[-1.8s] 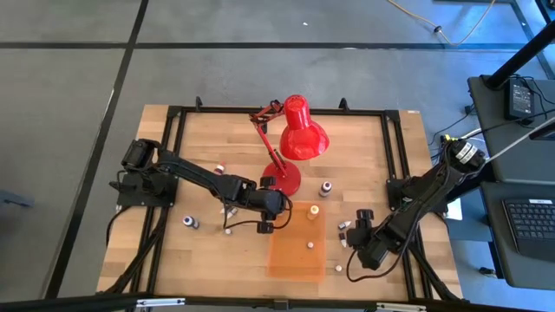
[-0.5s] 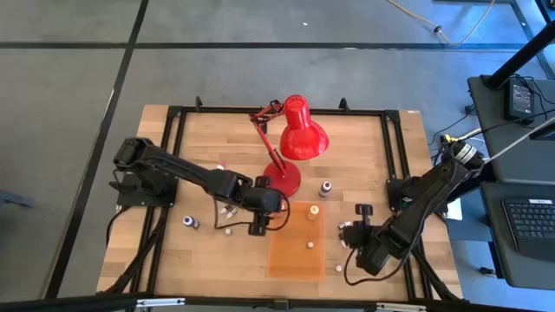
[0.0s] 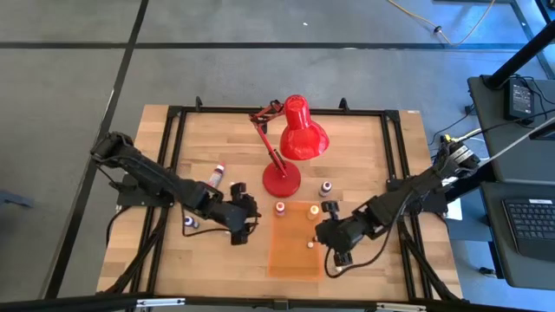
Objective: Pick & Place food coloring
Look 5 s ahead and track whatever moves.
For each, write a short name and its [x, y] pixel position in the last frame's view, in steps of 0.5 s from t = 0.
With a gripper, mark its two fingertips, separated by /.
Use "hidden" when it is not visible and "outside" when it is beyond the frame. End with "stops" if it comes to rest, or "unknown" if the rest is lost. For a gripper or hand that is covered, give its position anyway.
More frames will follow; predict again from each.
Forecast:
robot's left gripper: [257, 210]/[258, 223] [251, 213]/[252, 225] [251, 214]/[252, 226] [251, 214]/[252, 226] [251, 214]/[252, 227] [251, 214]/[252, 226] [251, 214]/[252, 226] [250, 215]/[252, 227] [250, 215]/[251, 227] [248, 220]/[249, 233] [233, 219]/[236, 231]
robot's right gripper: [318, 240]/[317, 236] [314, 245]/[313, 242] [313, 258]/[312, 255] [313, 262]/[312, 258] [314, 265]/[313, 260] [314, 266]/[313, 260] [314, 266]/[313, 260] [314, 266]/[312, 261] [314, 268]/[312, 263] [315, 269]/[313, 260] [323, 255]/[321, 245]

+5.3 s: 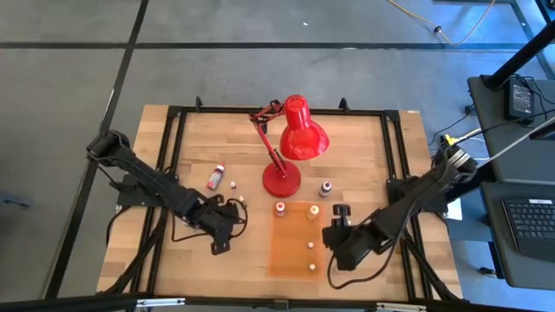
robot's left gripper: [231, 225]/[233, 237] [228, 226]/[229, 237] [227, 227]/[228, 236] [228, 229]/[229, 234] [230, 230]/[230, 233] [259, 228]/[259, 231] [278, 229]/[277, 232] [284, 243]/[283, 246] stops
robot's right gripper: [327, 242]/[326, 232] [332, 237]/[332, 227] [331, 237]/[331, 228] [331, 237]/[331, 228] [331, 237]/[331, 228] [332, 237]/[331, 228] [332, 238]/[331, 228] [334, 239]/[334, 230] [334, 240]/[334, 230] [334, 240]/[334, 230] [346, 229]/[347, 220]

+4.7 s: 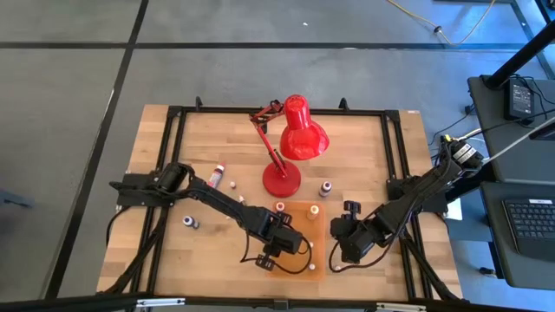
robot's right gripper: [336, 238]/[337, 228] [347, 226]/[349, 217] [361, 218]/[363, 207] [361, 221]/[363, 209] [351, 226]/[352, 214] [348, 229]/[347, 217] [348, 228]/[347, 216] [350, 231]/[348, 219] [349, 229]/[347, 217] stops

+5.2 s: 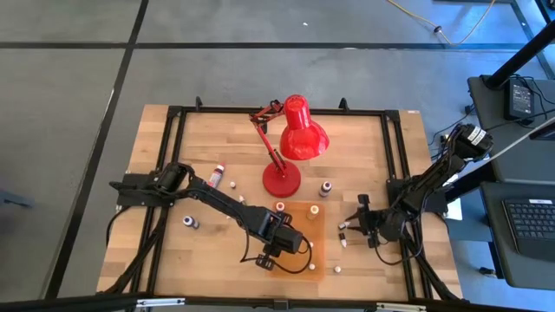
small grey dropper bottle: [344, 225] [343, 226] [339, 228] [329, 229] [313, 234] [297, 238] [297, 242] [299, 246] hidden hidden hidden
robot's left gripper: [282, 244]/[280, 249] [282, 245]/[280, 250] [286, 243]/[283, 249] [281, 250]/[278, 256] [264, 249]/[261, 254] stops
robot's right gripper: [347, 227]/[346, 220] [346, 227]/[345, 224] [343, 228]/[342, 225] [331, 229]/[329, 227] [305, 239]/[303, 240] [297, 235]/[295, 237] [295, 238]/[292, 240] [299, 242]/[297, 244] [303, 245]/[299, 247] [298, 235]/[294, 237] [321, 237]/[318, 234]

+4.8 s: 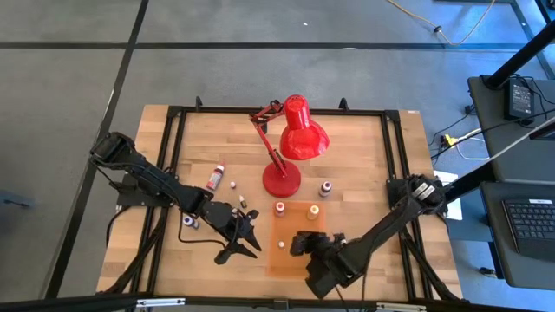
purple food coloring bottle: [325, 189] [325, 189] [325, 189] [325, 189] [325, 189] [321, 188] [315, 188] [309, 187] [307, 194] [307, 203] [306, 211]
robot's right gripper: [304, 232]/[300, 232] [337, 239]/[335, 235] [337, 203]/[337, 198] [333, 191]/[335, 182] [329, 189]/[334, 176] [324, 191]/[328, 180] [324, 188]/[325, 182] [310, 185]/[311, 177] [302, 209]/[303, 202] [305, 213]/[305, 206] [306, 213]/[306, 203]

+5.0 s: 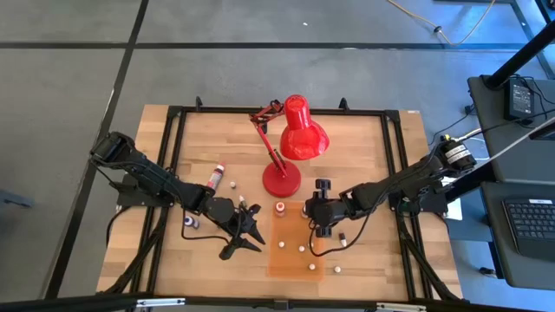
robot's left gripper: [265, 245]/[262, 251] [265, 246]/[262, 251] [264, 245]/[262, 251] [264, 245]/[262, 251] [267, 240]/[265, 245] [268, 238]/[266, 243] [268, 238]/[266, 243] [271, 230]/[270, 235] [273, 227]/[271, 233] [274, 224]/[272, 230] [274, 222]/[272, 228]
robot's right gripper: [306, 213]/[306, 203] [310, 209]/[310, 200] [342, 217]/[344, 208] [347, 232]/[350, 223] [341, 239]/[348, 226] [345, 244]/[351, 233] [350, 246]/[354, 235] [346, 252]/[351, 242] [339, 252]/[345, 241] [341, 248]/[348, 238] [352, 235]/[359, 225]

